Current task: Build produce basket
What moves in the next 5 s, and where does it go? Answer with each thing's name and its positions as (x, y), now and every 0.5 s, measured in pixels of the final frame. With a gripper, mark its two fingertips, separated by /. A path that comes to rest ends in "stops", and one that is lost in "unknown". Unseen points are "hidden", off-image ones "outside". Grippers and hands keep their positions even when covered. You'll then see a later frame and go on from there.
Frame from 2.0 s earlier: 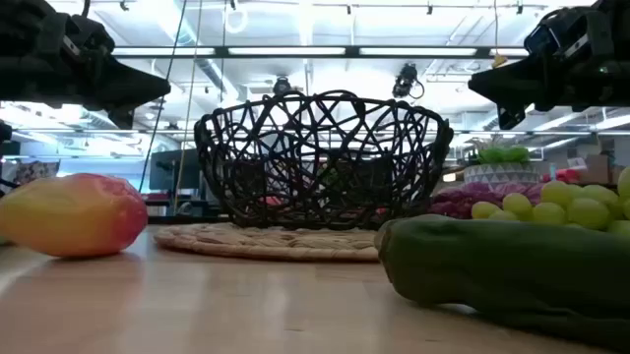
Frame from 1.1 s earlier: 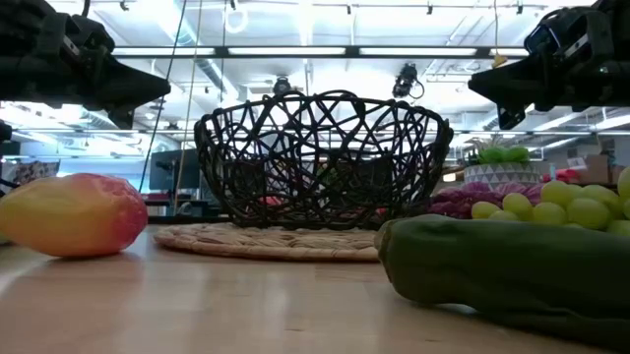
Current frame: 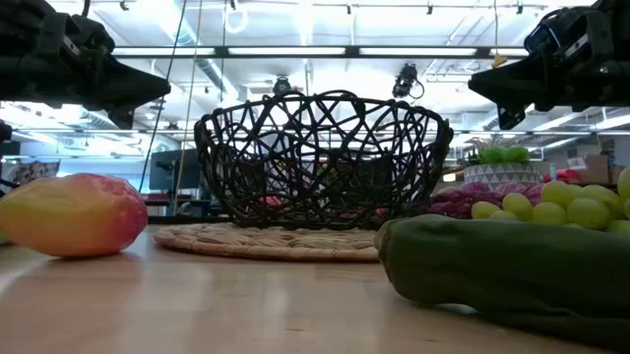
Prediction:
red-yellow mango: (71, 215) (71, 215) (71, 215) (71, 215) (71, 215) (71, 215) (71, 215) (68, 215) (81, 201) (155, 146) (230, 91)
robot's left gripper: (170, 93)/(168, 89) (170, 92)/(168, 88) (171, 89)/(168, 84) (168, 36)/(164, 29) (194, 54)/(190, 47) (190, 41)/(178, 36) (167, 91)/(93, 72) (137, 177)/(19, 180) (120, 227)/(9, 236) (118, 214)/(30, 220) (237, 77)/(206, 60)
robot's right gripper: (469, 84)/(466, 89) (469, 84)/(466, 89) (460, 94)/(459, 98) (461, 93)/(459, 97) (461, 82)/(459, 86) (461, 87)/(460, 93) (462, 87)/(458, 100) (462, 83)/(457, 102) stops

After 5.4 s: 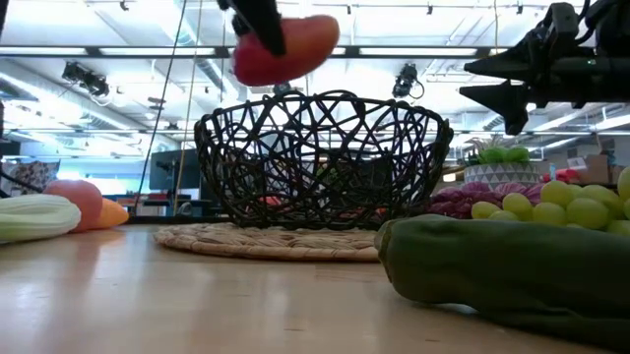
red-yellow mango: (285, 51) (307, 179) (331, 187) stops
bunch of green grapes: (575, 215) (575, 215) (575, 215) (575, 215) (575, 215) (575, 215) (575, 215) (575, 216) (573, 217) (565, 218) (558, 131)
robot's left gripper: (279, 76)/(278, 57) (286, 82)/(289, 64) (311, 56)/(316, 40) (287, 34)/(290, 13) (240, 54)/(237, 32) (217, 55)/(209, 34) (212, 49)/(200, 28) (211, 61)/(200, 41) (207, 58)/(196, 39) (206, 71)/(196, 54) (206, 72)/(197, 55)
robot's right gripper: (461, 74)/(457, 95) (461, 80)/(457, 107) (466, 66)/(456, 98) (475, 62)/(461, 98) (475, 69)/(461, 103) (463, 19)/(443, 55) (567, 63)/(532, 115) outside/(605, 208) outside/(599, 234) (590, 225)/(574, 225) (573, 167)/(568, 171)

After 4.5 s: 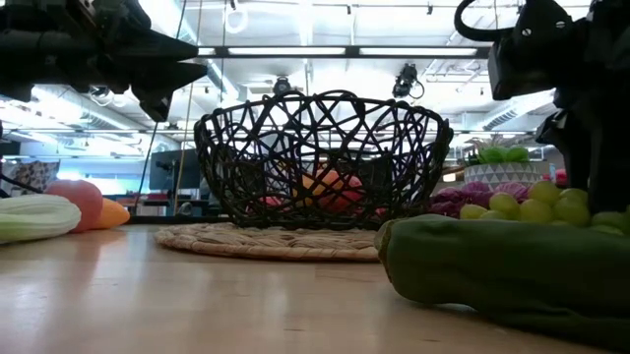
red-yellow mango: (329, 192) (329, 192) (329, 192) (329, 192) (329, 192) (297, 191) (306, 188) stops
bunch of green grapes: (565, 218) (558, 131) (495, 40) (408, 43) (377, 133) (358, 194) stops
robot's left gripper: (206, 71)/(196, 54) (206, 72)/(197, 55) (205, 72)/(197, 55) (205, 74)/(197, 57) (205, 78)/(196, 61) (204, 85)/(195, 69) (204, 84)/(195, 68) outside outside (82, 11)/outside outside
robot's right gripper: (590, 225)/(574, 225) (573, 167)/(568, 171) outside/(492, 5) (393, 24)/(393, 29) (367, 90)/(371, 99) (397, 57)/(401, 81) (494, 49)/(485, 84) (521, 75)/(509, 110) (536, 74)/(518, 111) (544, 74)/(521, 112) (535, 73)/(515, 109)

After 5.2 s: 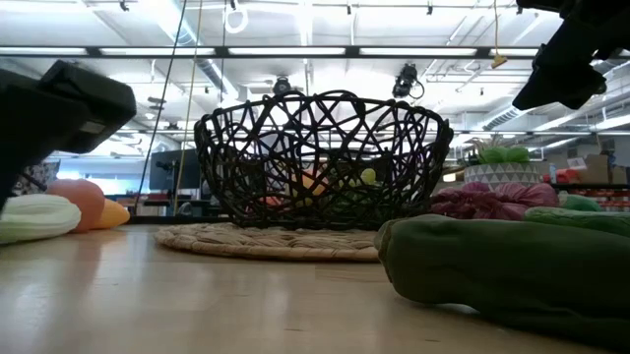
red chili pepper: hidden (6, 205) (215, 2) (306, 81) (315, 203) stops
long dark green pepper: (520, 276) (520, 276) (520, 276) (520, 276) (520, 276) (520, 276) (520, 276) (520, 276) (508, 276) (477, 275) (460, 173)
robot's left gripper: outside outside outside (299, 84)/(298, 81) (283, 90)/(277, 78) (267, 64)/(254, 46) (190, 99)/(155, 82) (136, 136)/(90, 124) (129, 127)/(84, 108) (132, 124)/(88, 104) (132, 124)/(89, 103)
robot's right gripper: (535, 73)/(515, 109) (531, 74)/(512, 109) (530, 72)/(511, 107) (529, 67)/(509, 104) (529, 53)/(505, 93) outside (549, 27)/(510, 97) (545, 131)/(507, 191) (532, 216)/(489, 256) (501, 285)/(472, 289) (458, 169)/(448, 179)

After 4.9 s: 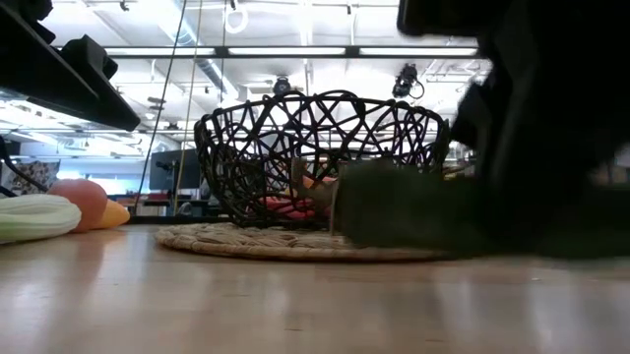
long dark green pepper: (474, 216) (404, 0) (335, 46) (309, 184) (313, 190) stops
green cucumber: hidden (589, 230) (589, 230) (589, 230) (589, 230) (589, 230) (589, 230) (589, 230) (583, 230) (561, 148) (483, 154)
robot's left gripper: (132, 124)/(88, 103) (132, 122)/(90, 99) (134, 122)/(94, 97) (133, 123)/(94, 100) (133, 126)/(93, 104) (156, 128)/(130, 112) (173, 121)/(153, 106) (170, 123)/(150, 105) (169, 124)/(151, 104) (170, 128)/(155, 106) (193, 138)/(189, 120)
robot's right gripper: (480, 223)/(469, 229) outside/(352, 3) (325, 53)/(330, 59) (317, 60)/(331, 74) (385, 74)/(393, 85) (490, 86)/(500, 94) (569, 150)/(577, 147) (605, 213)/(614, 206) (615, 243)/(618, 237) (571, 153)/(569, 152) (430, 56)/(433, 62)

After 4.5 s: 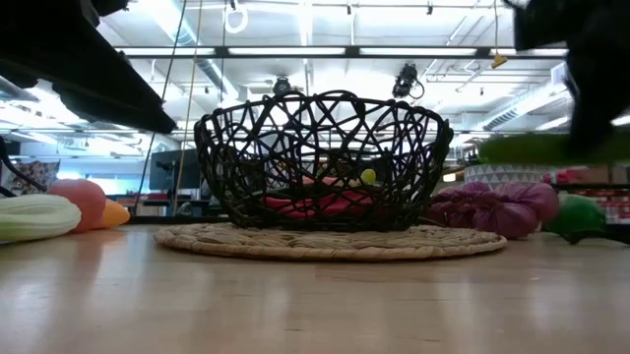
green cucumber: (561, 148) (483, 154) (405, 159) (355, 168) (350, 177) stops
red tomato: (76, 206) (75, 206) (74, 206) (74, 206) (74, 206) (74, 206) (74, 206) (74, 206) (74, 206) (74, 206) (94, 206)
robot's left gripper: (170, 128)/(155, 106) (193, 138)/(189, 120) (183, 106)/(179, 85) (173, 101)/(178, 87) (119, 89)/(120, 84) (76, 123)/(79, 120) (80, 157)/(92, 160) (82, 160)/(101, 162) (76, 167)/(97, 172) (54, 164)/(72, 170) (45, 184)/(63, 192)
robot's right gripper: (571, 153)/(569, 152) (430, 56)/(433, 62) (364, 82)/(370, 88) (348, 99)/(360, 107) (338, 111)/(354, 122) (324, 95)/(339, 112) (324, 94)/(337, 113) (324, 93)/(336, 113) (313, 39)/(323, 68) (318, 19)/(330, 44) (319, 23)/(330, 47)

